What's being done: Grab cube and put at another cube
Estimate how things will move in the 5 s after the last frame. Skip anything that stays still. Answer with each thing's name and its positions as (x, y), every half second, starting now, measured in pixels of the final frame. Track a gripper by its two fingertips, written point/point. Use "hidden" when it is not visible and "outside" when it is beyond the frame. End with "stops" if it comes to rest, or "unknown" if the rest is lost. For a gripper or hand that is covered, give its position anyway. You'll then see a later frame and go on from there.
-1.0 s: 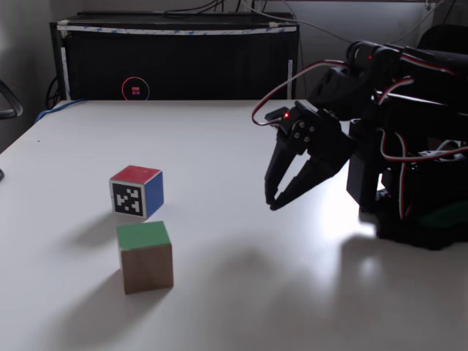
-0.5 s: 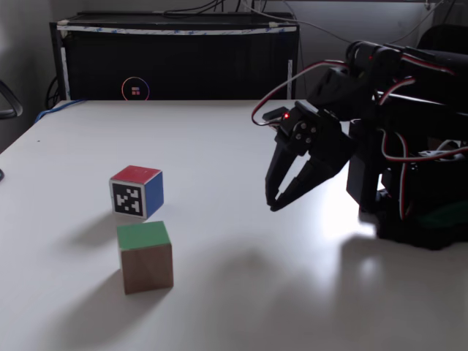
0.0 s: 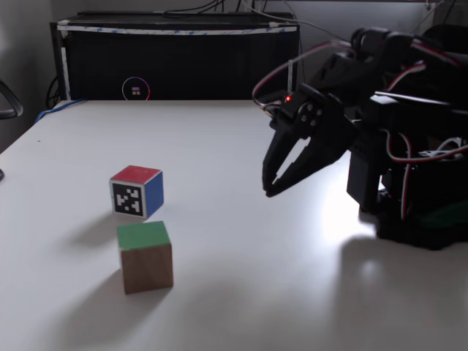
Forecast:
wooden cube with green top: (146, 257) (146, 257) (146, 257) (146, 257) (146, 257) (146, 257) (143, 225) (140, 186) (145, 146) (156, 134) (146, 132)
gripper: (268, 197)/(268, 197) (281, 201)/(281, 201) (270, 201)/(269, 200) (212, 194)/(172, 182) (189, 223)/(128, 218) (172, 246)/(108, 244) (167, 273)/(107, 275) (150, 252)/(108, 248) (161, 165)/(126, 154) (174, 150)/(143, 140) (161, 150)/(130, 139)

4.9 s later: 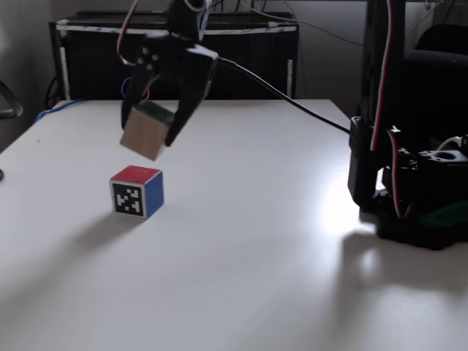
wooden cube with green top: (148, 130) (141, 141) (140, 148) (139, 155) stops
gripper: (163, 146)/(132, 134) (156, 157)/(125, 147) (158, 167)/(126, 160) (158, 172)/(113, 163) (162, 170)/(111, 162) (184, 129)/(121, 110) (229, 156)/(185, 127) (247, 193)/(246, 192) (262, 206)/(262, 206) (272, 208)/(272, 208) (272, 208)/(272, 208)

